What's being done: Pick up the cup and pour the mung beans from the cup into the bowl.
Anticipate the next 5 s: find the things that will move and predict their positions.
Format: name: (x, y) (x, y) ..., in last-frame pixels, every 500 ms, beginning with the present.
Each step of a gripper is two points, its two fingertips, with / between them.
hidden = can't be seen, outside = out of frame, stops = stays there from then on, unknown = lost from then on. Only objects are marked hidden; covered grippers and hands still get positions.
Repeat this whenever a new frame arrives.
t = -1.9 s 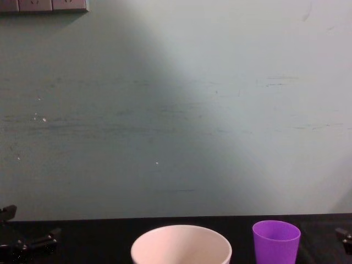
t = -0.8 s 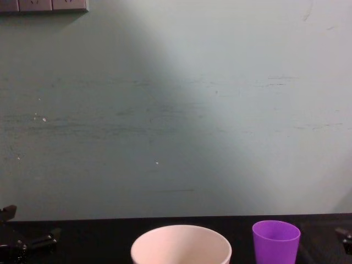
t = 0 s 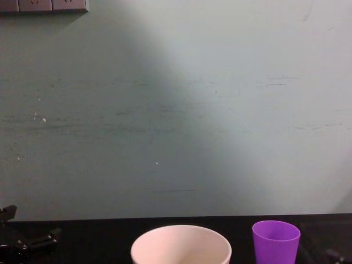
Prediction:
purple plastic cup: (276, 250) (276, 250) (276, 250) (276, 250) (274, 249) (272, 249) (274, 248) (278, 225) (281, 206) (281, 202) (281, 202)
robot's right gripper: (332, 256)/outside outside/(332, 247) (263, 257)/(303, 237) (253, 247)/(292, 232) (247, 248)/(284, 233) (242, 246)/(279, 231) (248, 243)/(278, 231) (249, 220)/(278, 209) (253, 189)/(283, 177) stops

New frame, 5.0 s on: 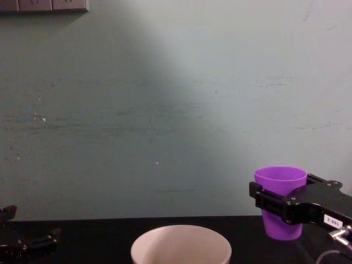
purple plastic cup: (281, 202) (281, 202) (281, 202) (281, 202) (281, 202) (281, 202) (281, 202) (279, 200) (273, 198) (256, 199) (239, 200)
robot's right gripper: (253, 189)/(283, 177) (253, 189)/(283, 177) (253, 189)/(283, 177) (253, 189)/(283, 177) (253, 189)/(283, 177) (253, 189)/(283, 177) (253, 189)/(283, 177) (253, 189)/(283, 177) (242, 187)/(272, 170) (219, 191)/(244, 163) (212, 204)/(229, 168)

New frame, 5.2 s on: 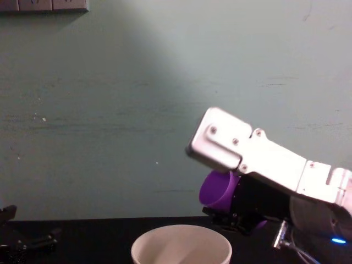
purple plastic cup: (232, 200) (224, 205) (218, 205) (215, 207) (213, 206) (211, 206) (212, 207) (215, 207) (215, 208) stops
mung beans: hidden hidden hidden hidden hidden (194, 223) (193, 226) (194, 227) (194, 229) (193, 233) (190, 236)
robot's right gripper: (210, 210)/(224, 172) (205, 220)/(211, 180) (201, 224)/(201, 183) (200, 226)/(196, 186) (200, 226)/(193, 186) (200, 226)/(191, 186) (202, 227)/(191, 187) (204, 227)/(193, 187) (204, 228)/(193, 188) (204, 229)/(191, 190) (205, 227)/(190, 189)

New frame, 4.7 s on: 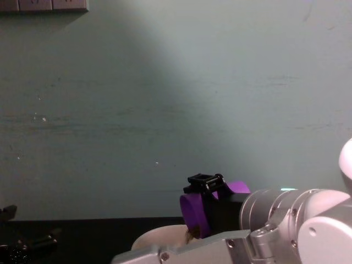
purple plastic cup: (213, 210) (212, 209) (211, 208) (209, 206) (207, 204) (206, 205) (215, 194) (245, 178) (269, 173) (278, 182) (281, 216)
robot's right gripper: (205, 228)/(191, 190) (205, 228)/(189, 190) (204, 229)/(187, 191) (204, 226)/(183, 191) (206, 222)/(178, 194) (208, 224)/(175, 202) (209, 219)/(181, 190) (223, 192)/(221, 151) (244, 183)/(263, 147) (250, 180)/(277, 154) (255, 208)/(282, 192)

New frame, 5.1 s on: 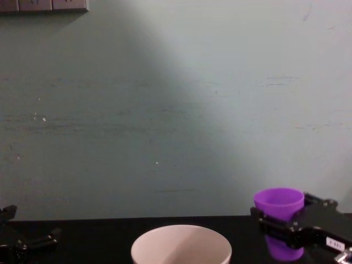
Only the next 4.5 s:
purple plastic cup: (281, 223) (274, 239) (270, 245) (267, 249) (271, 251) stops
robot's right gripper: (253, 215)/(280, 199) (249, 231)/(272, 216) (245, 232)/(268, 218) (243, 246)/(265, 232) (245, 250)/(271, 233) (253, 220)/(285, 199) (288, 175)/(326, 162) (316, 220)/outside (314, 225)/outside (314, 225)/outside

